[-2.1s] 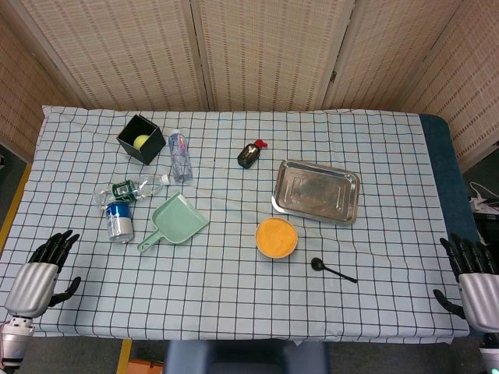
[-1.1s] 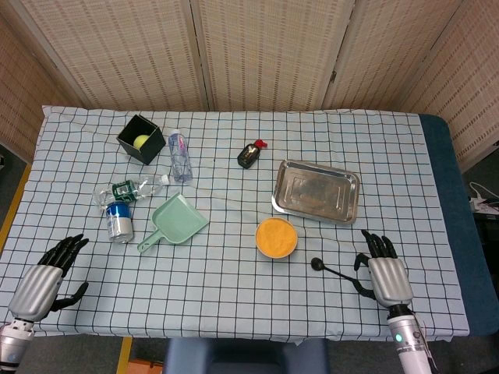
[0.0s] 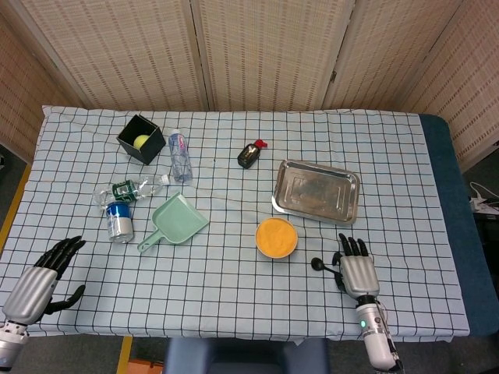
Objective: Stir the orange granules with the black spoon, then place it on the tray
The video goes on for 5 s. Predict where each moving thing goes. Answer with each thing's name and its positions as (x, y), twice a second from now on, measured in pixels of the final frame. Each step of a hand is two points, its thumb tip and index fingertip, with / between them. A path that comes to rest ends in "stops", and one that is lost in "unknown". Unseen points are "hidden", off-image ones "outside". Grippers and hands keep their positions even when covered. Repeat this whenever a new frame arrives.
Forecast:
black spoon: (333, 270) (333, 270) (333, 270) (333, 271) (331, 273) (332, 269) (333, 258) (314, 241) (294, 235) stops
right robot hand: (336, 273)/(334, 264) (333, 274)/(329, 265) (329, 274)/(326, 267) (329, 275)/(326, 268) (326, 275)/(324, 270) (325, 272)/(325, 267) (327, 261)/(327, 255) (308, 243)/(308, 238) (288, 238)/(288, 232) (289, 236)/(286, 223) (299, 233)/(294, 210)

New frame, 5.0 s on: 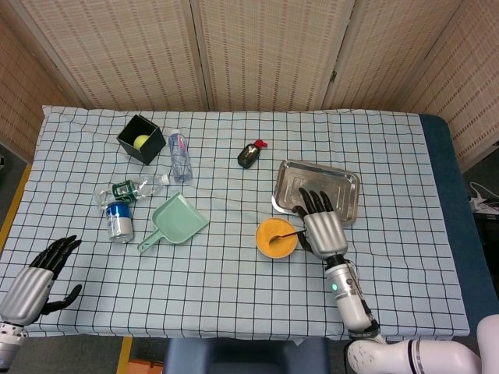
black spoon: (291, 235) (291, 235) (291, 235) (291, 235) (291, 235) (291, 234) (287, 233) (292, 228) (290, 222) (288, 220) (288, 227)
right robot hand: (299, 233)/(294, 210) (323, 238)/(321, 230) (320, 231)/(319, 225) (315, 231)/(314, 225) (312, 232)/(310, 226) (310, 232)/(309, 228) (306, 234)/(306, 229) (312, 226)/(312, 221) (309, 218)/(306, 212) (304, 216)/(302, 210) (305, 222)/(302, 217)

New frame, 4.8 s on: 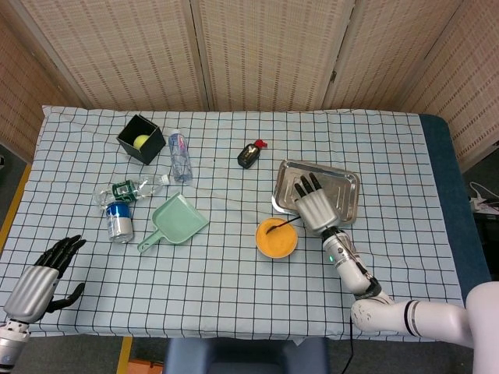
black spoon: (287, 223) (288, 233) (287, 225) (287, 224) (289, 230) (291, 228) (298, 236) (299, 242) (293, 238) (292, 235) (293, 227)
right robot hand: (303, 218)/(301, 213) (306, 228)/(304, 223) (305, 220)/(302, 215) (304, 220)/(301, 215) (307, 227)/(304, 222) (310, 225)/(308, 220) (318, 232)/(316, 228) (318, 237)/(316, 232) (310, 230)/(308, 225) (306, 227)/(304, 222) (308, 221)/(305, 216)

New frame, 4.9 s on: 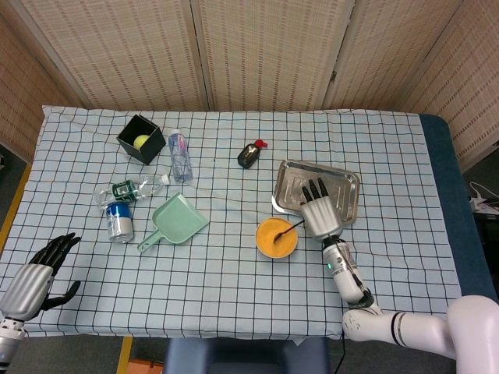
black spoon: (292, 228) (294, 226) (294, 233) (292, 234) (290, 229) (290, 225) (291, 223) (291, 228) (292, 235) (297, 222) (307, 212)
right robot hand: (306, 221)/(304, 217) (313, 219)/(310, 214) (311, 226)/(309, 221) (307, 226)/(305, 222) (304, 222)/(302, 218) (307, 219)/(304, 214) (308, 218)/(305, 213) (307, 223)/(305, 218) (309, 227)/(306, 222) (316, 217)/(314, 212) (327, 211)/(326, 206)

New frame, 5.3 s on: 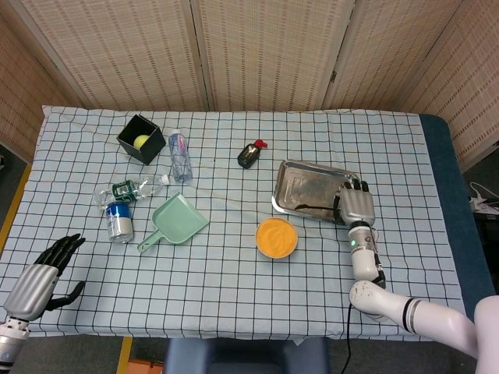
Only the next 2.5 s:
black spoon: (318, 208) (330, 193) (324, 194) (322, 189) stops
left robot hand: (83, 282)/(85, 238) (83, 282)/(85, 239) (83, 282)/(84, 239) (82, 282)/(83, 239) (78, 280)/(78, 237) (75, 278)/(74, 236)
right robot hand: (336, 211)/(336, 206) (350, 196)/(350, 190) (341, 197)/(341, 192) (345, 201)/(345, 175) (366, 236)/(367, 191) (395, 280)/(398, 233)

